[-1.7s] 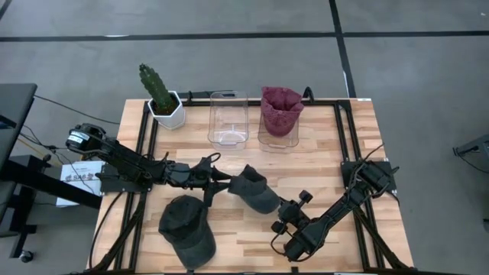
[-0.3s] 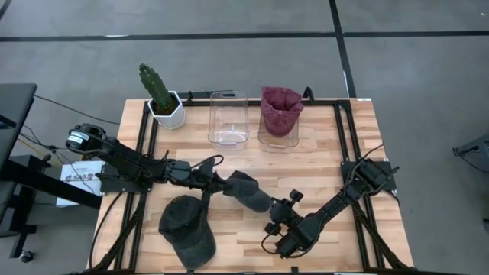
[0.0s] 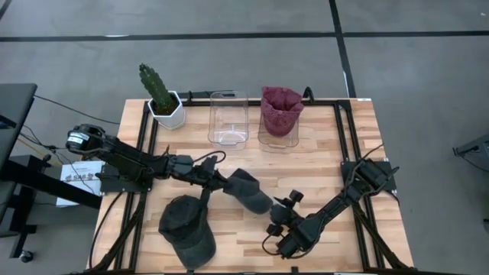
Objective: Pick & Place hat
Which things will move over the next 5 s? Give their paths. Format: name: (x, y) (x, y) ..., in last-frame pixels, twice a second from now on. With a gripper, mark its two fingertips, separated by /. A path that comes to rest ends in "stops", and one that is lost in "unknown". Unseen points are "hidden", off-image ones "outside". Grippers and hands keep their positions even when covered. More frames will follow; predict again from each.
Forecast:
dark gray baseball cap: (248, 190) (249, 186) (245, 190) (233, 198) (229, 196) (233, 198) (244, 203) (241, 198) (236, 191) stops
robot's left gripper: (233, 185)/(233, 185) (233, 176)/(233, 176) (230, 190)/(230, 190) (225, 189)/(225, 189) (220, 190)/(220, 190) (218, 196)/(218, 196) (225, 209)/(225, 210) (230, 218)/(230, 218) (226, 188)/(226, 188) (218, 190)/(218, 190) (214, 193)/(214, 193)
robot's right gripper: (271, 202)/(274, 197) (276, 214)/(279, 207) (266, 214)/(269, 207) (241, 236)/(241, 230) (246, 236)/(243, 229) (255, 205)/(253, 199) (258, 197)/(257, 191) (259, 198)/(258, 192) (257, 185)/(258, 179) (256, 177)/(258, 171) (253, 181)/(253, 175)

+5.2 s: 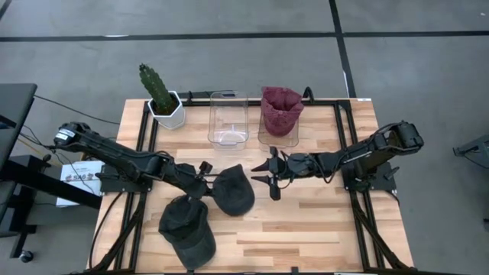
dark gray baseball cap: (232, 191) (222, 196) (217, 211) (211, 225) (206, 237) (204, 244) (204, 251) (198, 254) (201, 254) stops
robot's left gripper: (214, 194)/(214, 194) (219, 193)/(218, 193) (210, 209)/(210, 210) (199, 225)/(198, 225) (196, 229)/(196, 229) (194, 240)/(194, 240) (195, 250)/(194, 250) (185, 251)/(185, 251) (191, 249)/(191, 249) (191, 251)/(191, 251) (196, 246)/(196, 246)
robot's right gripper: (251, 177)/(251, 171) (246, 169)/(247, 163) (246, 173)/(246, 167) (247, 188)/(246, 182) (232, 186)/(231, 180) (232, 195)/(231, 189) (233, 200)/(232, 194) (230, 210)/(228, 204) (227, 224)/(224, 219) (227, 224)/(225, 220) (225, 218)/(224, 214)

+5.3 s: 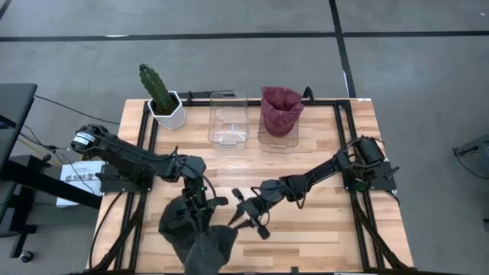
dark gray baseball cap: (210, 249) (217, 249) (223, 250) (227, 250) (226, 250) (225, 249) (222, 249) (215, 249) (206, 251) stops
robot's left gripper: (202, 240)/(201, 240) (204, 238)/(204, 238) (209, 234)/(209, 234) (214, 231)/(214, 231) (215, 231)/(214, 231) (214, 231)/(214, 232) (211, 234)/(211, 234) (206, 241)/(206, 241) (199, 250)/(199, 250) stops
robot's right gripper: (229, 230)/(227, 226) (243, 250)/(240, 247) (245, 255)/(242, 252) (259, 267)/(254, 265) (251, 262)/(247, 259) (241, 249)/(237, 246) (242, 248)/(238, 244) (237, 236)/(230, 226) (231, 219)/(226, 208) (232, 227)/(225, 215) (233, 228)/(226, 217)

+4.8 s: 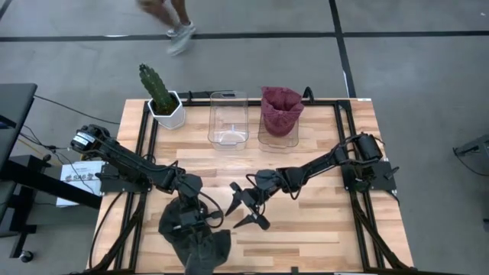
dark gray baseball cap: (207, 252) (211, 252) (211, 252) (212, 253) (213, 253) (217, 249) (214, 247) (207, 250) (206, 254) (207, 256) (209, 257)
robot's left gripper: (199, 251)/(199, 251) (198, 251)/(198, 251) (201, 246)/(201, 246) (205, 240)/(205, 240) (209, 235)/(209, 235) (209, 235)/(209, 235) (209, 235)/(209, 235) (194, 252)/(194, 252) (195, 251)/(195, 251) (198, 248)/(198, 248) (199, 245)/(199, 245)
robot's right gripper: (233, 227)/(226, 217) (234, 230)/(227, 220) (237, 235)/(230, 224) (238, 237)/(231, 227) (245, 254)/(235, 245) (260, 266)/(249, 259) (258, 264)/(253, 261) (236, 232)/(233, 228) (223, 212)/(221, 207) (229, 233)/(226, 229) (228, 254)/(224, 250)

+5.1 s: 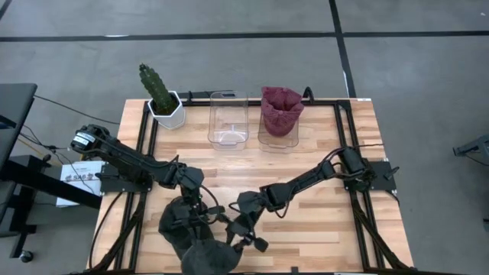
dark gray baseball cap: (209, 257) (213, 260) (216, 259) (219, 259) (221, 258) (220, 257) (219, 257) (220, 256) (220, 254) (221, 253) (217, 251)
robot's right gripper: (229, 256)/(224, 253) (232, 266)/(228, 262) (235, 265)/(230, 262) (236, 265)/(229, 259) (244, 270)/(230, 260) (244, 264)/(230, 255) (243, 262)/(229, 253) (241, 256)/(228, 247) (241, 253)/(229, 245) (242, 249)/(231, 242) (241, 247)/(230, 240)

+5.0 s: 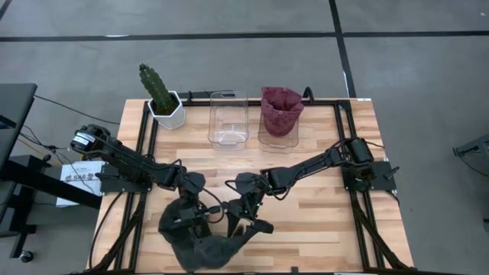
dark gray baseball cap: (216, 251) (214, 250) (213, 249) (208, 250) (206, 251) (205, 252) (204, 254) (207, 252) (211, 249) (217, 244) (238, 238)
robot's left gripper: (198, 242)/(198, 242) (198, 244)/(198, 244) (198, 244)/(198, 244) (199, 244)/(199, 244) (197, 245)/(197, 245) (197, 245)/(197, 245) (195, 247)/(195, 248) (198, 244)/(198, 244) (205, 242)/(205, 242) (217, 235)/(212, 238) (230, 221)/(226, 226)
robot's right gripper: (241, 247)/(229, 239) (234, 244)/(224, 234) (227, 240)/(220, 228) (228, 239)/(221, 227) (226, 239)/(219, 226) (228, 238)/(221, 226) (227, 241)/(220, 229) (232, 254)/(224, 242) (225, 246)/(225, 246) (232, 244)/(232, 244) (244, 239)/(244, 239)

